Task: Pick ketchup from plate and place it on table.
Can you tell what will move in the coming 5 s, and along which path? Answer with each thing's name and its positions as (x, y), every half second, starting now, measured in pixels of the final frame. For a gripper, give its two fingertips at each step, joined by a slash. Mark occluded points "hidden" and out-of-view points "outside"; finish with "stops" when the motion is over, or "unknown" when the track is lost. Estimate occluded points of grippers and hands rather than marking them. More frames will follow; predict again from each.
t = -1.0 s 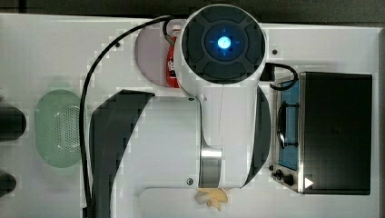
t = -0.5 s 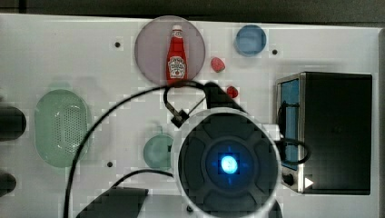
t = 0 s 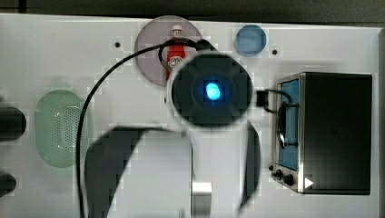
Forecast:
red ketchup bottle: (177, 58) (177, 58) (177, 58) hidden hidden hidden hidden hidden hidden (208, 99) (209, 129)
gripper: (213, 116)/(184, 88) (200, 98)/(178, 78) (197, 89)/(172, 76) (192, 79)/(167, 76) (190, 64)/(166, 63) (188, 61)/(167, 61) (185, 59)/(169, 59) (192, 62)/(173, 62) (213, 50)/(188, 47) (220, 109)/(196, 105) (219, 136)/(201, 131)

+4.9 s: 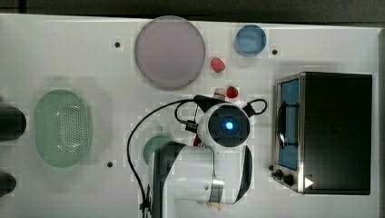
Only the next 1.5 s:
gripper: (220, 134)/(200, 129) (218, 137)/(198, 132) (217, 140)/(193, 133) (226, 128)/(199, 111)

